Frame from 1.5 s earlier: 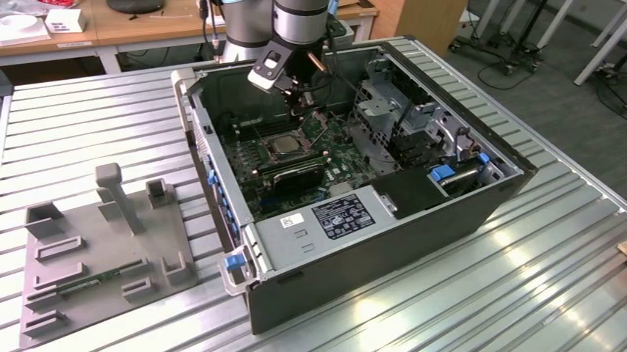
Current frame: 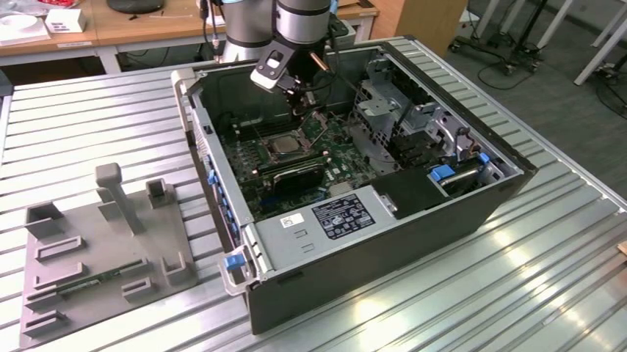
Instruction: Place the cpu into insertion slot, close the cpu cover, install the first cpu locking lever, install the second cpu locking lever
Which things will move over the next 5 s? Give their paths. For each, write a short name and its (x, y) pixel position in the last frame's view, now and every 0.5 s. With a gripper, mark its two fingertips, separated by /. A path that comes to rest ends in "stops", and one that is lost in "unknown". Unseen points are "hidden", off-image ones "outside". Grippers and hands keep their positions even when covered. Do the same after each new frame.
gripper: (297, 123)/(297, 123) (297, 123)/(297, 123) (298, 123)/(298, 123) (299, 123)/(299, 123) (299, 123)/(299, 123) (300, 122)/(300, 122) (300, 122)/(300, 122) (301, 122)/(301, 122) (306, 121)/(306, 121) (310, 120)/(310, 120) (312, 119)/(312, 119)

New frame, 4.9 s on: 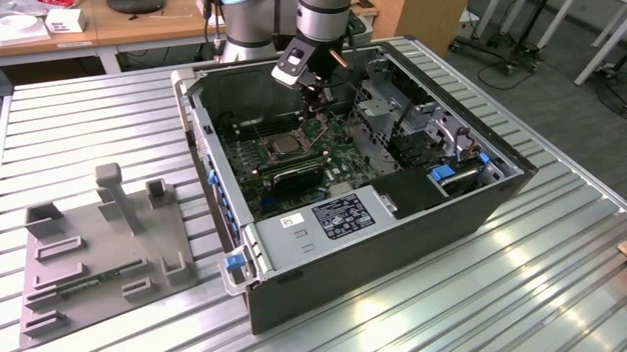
gripper: (312, 119)/(312, 119) (312, 119)/(312, 119) (313, 119)/(313, 119) (313, 119)/(313, 119) (315, 119)/(314, 119) (317, 118)/(317, 118) (320, 117)/(320, 117) (323, 116)/(323, 116) (327, 115)/(327, 115) stops

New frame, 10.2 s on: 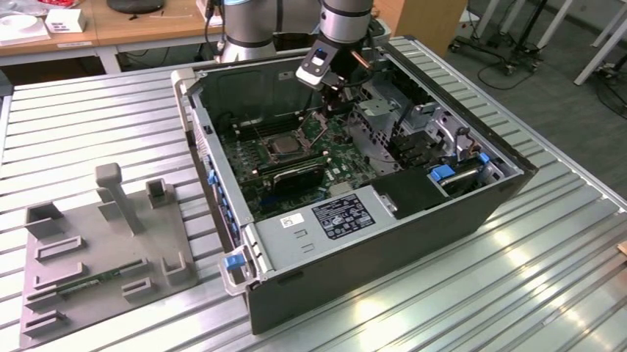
metal CPU socket cover: (312, 128) (303, 128) (290, 137) (284, 146) stops
gripper: (329, 118)/(329, 118) (326, 118)/(326, 118) (323, 119)/(323, 119) (322, 119)/(322, 119) (322, 119)/(322, 119) (322, 120)/(322, 119) (322, 120)/(322, 119) (321, 120)/(321, 120) (315, 122)/(315, 121) (307, 124)/(307, 124) (303, 125)/(303, 125)

